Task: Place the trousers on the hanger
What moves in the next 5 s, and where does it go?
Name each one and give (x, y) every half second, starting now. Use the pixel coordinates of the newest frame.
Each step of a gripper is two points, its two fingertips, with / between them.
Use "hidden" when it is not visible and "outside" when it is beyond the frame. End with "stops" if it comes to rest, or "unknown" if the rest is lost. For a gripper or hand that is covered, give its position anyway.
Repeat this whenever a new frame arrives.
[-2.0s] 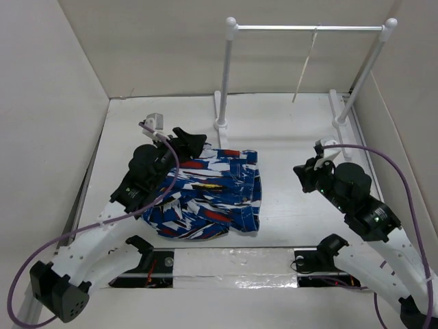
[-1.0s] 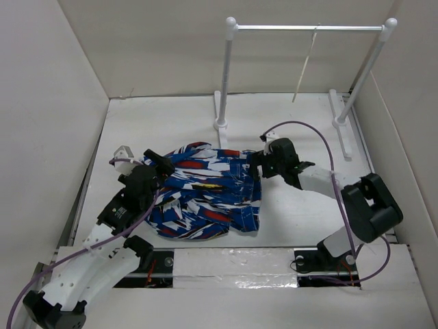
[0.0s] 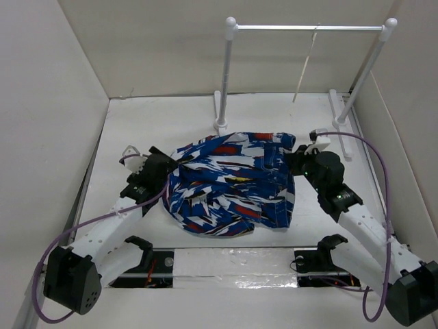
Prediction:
blue patterned trousers: (233, 184) (235, 189) (227, 176) (220, 166) (231, 175) (249, 183) (249, 183) (249, 182) stops
robot's left gripper: (153, 178)/(169, 159) (167, 179)/(179, 164) (157, 144)/(158, 142) (100, 63)/(102, 62) (170, 94)/(184, 89) (150, 155)/(168, 141) (134, 188)/(144, 169) (135, 164)/(135, 162) (120, 149)/(134, 130) (168, 179)/(179, 171) (181, 166)/(183, 165)
robot's right gripper: (287, 154)/(287, 154) (294, 166)/(294, 166) (291, 165)/(291, 165) (323, 152)/(323, 152) (298, 166)/(298, 166) (322, 159)/(322, 159) (312, 159)/(312, 159) (313, 156)/(313, 156) (322, 146)/(324, 146) (309, 140)/(309, 140) (237, 181)/(244, 175)

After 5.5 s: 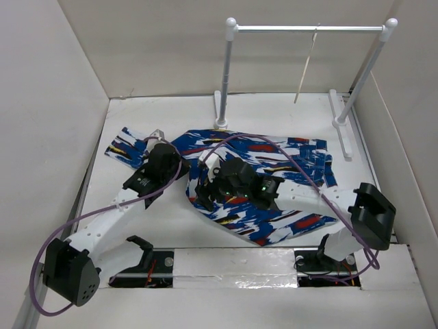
blue patterned trousers: (246, 180) (246, 180) (247, 184) (248, 188) (249, 189) (249, 189) (249, 189) (249, 189) (250, 189) (256, 176) (254, 172)
robot's left gripper: (189, 163)/(190, 163) (186, 160)/(187, 159) (181, 145)/(183, 145) (193, 152)/(195, 152) (189, 174)/(191, 174) (171, 157)/(195, 151) (121, 156)/(139, 138) (128, 162)/(145, 149) (136, 153)/(138, 152) (113, 126)/(115, 124) (112, 131)/(127, 115)
robot's right gripper: (195, 199)/(206, 182) (197, 206)/(204, 197) (221, 200)/(221, 200) (249, 191)/(249, 191) (248, 200)/(249, 200) (277, 159)/(287, 157) (297, 145)/(313, 149) (296, 149)/(307, 151) (301, 149)/(301, 149) (339, 136)/(339, 136) (339, 132)/(350, 140)

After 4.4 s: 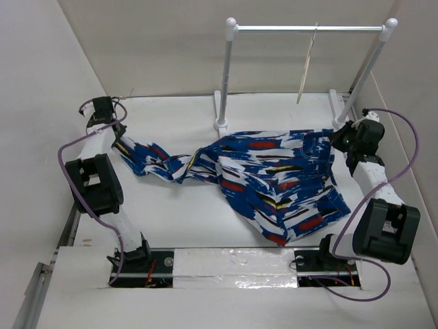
blue patterned trousers: (257, 178) (256, 172) (250, 173) (249, 173) (249, 173) (249, 173) (249, 173) (237, 179) (216, 175) (216, 173) (217, 170)
robot's left gripper: (118, 137)/(120, 135) (108, 121)/(120, 108) (157, 146)/(168, 136) (192, 190)/(202, 178) (191, 184)/(197, 172) (194, 183)/(197, 170) (186, 170)/(186, 168) (146, 155)/(147, 153) (115, 163)/(117, 162) (133, 155)/(135, 154) (116, 152)/(117, 150)
robot's right gripper: (332, 135)/(332, 135) (343, 143)/(343, 144) (324, 136)/(324, 136) (294, 158)/(294, 158) (282, 169)/(282, 169) (280, 172)/(280, 172) (282, 174)/(299, 171) (314, 171)/(332, 180) (297, 146)/(311, 154) (283, 153)/(300, 153) (269, 171)/(286, 166)

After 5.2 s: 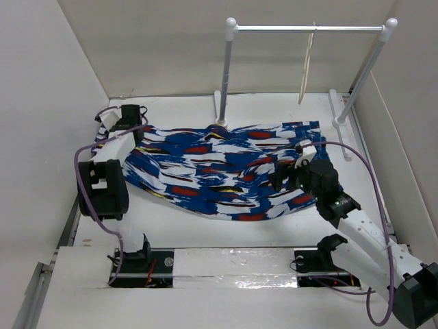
blue patterned trousers: (218, 169) (218, 169) (218, 169) (218, 168) (218, 167) (219, 168) (224, 170) (229, 168) (231, 160) (232, 152) (227, 149)
robot's left gripper: (121, 146)/(123, 143) (105, 163)/(116, 147) (113, 186)/(121, 171) (109, 163)/(110, 161) (104, 150)/(105, 148) (115, 149)/(116, 148) (107, 150)/(108, 148) (94, 157)/(96, 155) (93, 146)/(94, 144) (105, 128)/(106, 127) (101, 133)/(116, 118)
robot's right gripper: (268, 174)/(285, 168) (270, 174)/(283, 170) (269, 180)/(280, 175) (281, 179)/(291, 177) (316, 182)/(329, 190) (322, 196)/(327, 201) (345, 176)/(345, 176) (353, 169)/(353, 169) (341, 140)/(341, 140) (331, 130)/(331, 130) (323, 119)/(340, 129)

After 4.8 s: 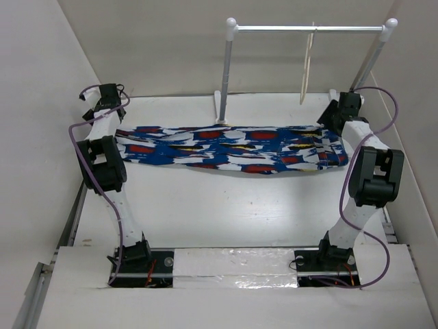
blue patterned trousers: (229, 149) (225, 149) (224, 149) (237, 157) (255, 168) (253, 175) (242, 171) (206, 160) (193, 159) (193, 160) (185, 164)
robot's left gripper: (101, 131)/(114, 118) (133, 128)/(148, 114) (189, 144)/(202, 138) (214, 163)/(218, 162) (240, 193)/(243, 193) (264, 216)/(270, 216) (193, 163)/(206, 157) (160, 162)/(173, 154) (145, 161)/(157, 149) (166, 144)/(182, 132) (152, 165)/(162, 150)
robot's right gripper: (322, 122)/(334, 129) (330, 145)/(345, 159) (330, 155)/(330, 155) (342, 153)/(342, 153) (349, 154)/(349, 154) (318, 141)/(318, 141) (249, 122)/(249, 122) (180, 100)/(180, 100) (169, 158)/(187, 151) (230, 183)/(245, 179) (241, 191)/(244, 192)

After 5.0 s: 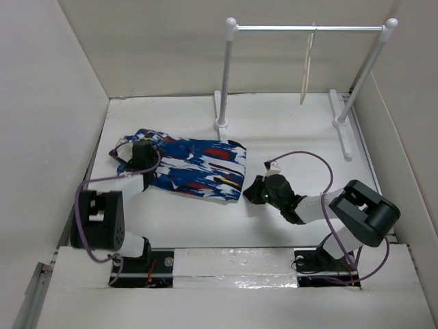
blue patterned trousers: (183, 164) (174, 172) (174, 172) (177, 174) stops
cream hanger: (307, 64) (307, 64) (307, 64) (307, 64) (307, 64) (310, 64) (313, 67) (295, 119) (270, 161) stops
robot's left gripper: (150, 168)/(159, 152) (147, 173)/(158, 157) (192, 171)/(207, 165) (202, 170)/(210, 168) (198, 158)/(207, 158) (198, 158)/(207, 158) (197, 159)/(208, 158) (214, 165)/(228, 167) (258, 176)/(272, 176) (266, 170)/(276, 168) (274, 169)/(282, 167)
robot's right gripper: (244, 191)/(245, 191) (249, 183)/(261, 180) (235, 191)/(235, 191) (249, 174)/(260, 172) (313, 65)/(335, 68) (308, 82)/(312, 82) (323, 77)/(323, 77) (297, 141)/(298, 141) (277, 177)/(277, 177) (275, 180)/(275, 180) (273, 183)/(273, 183)

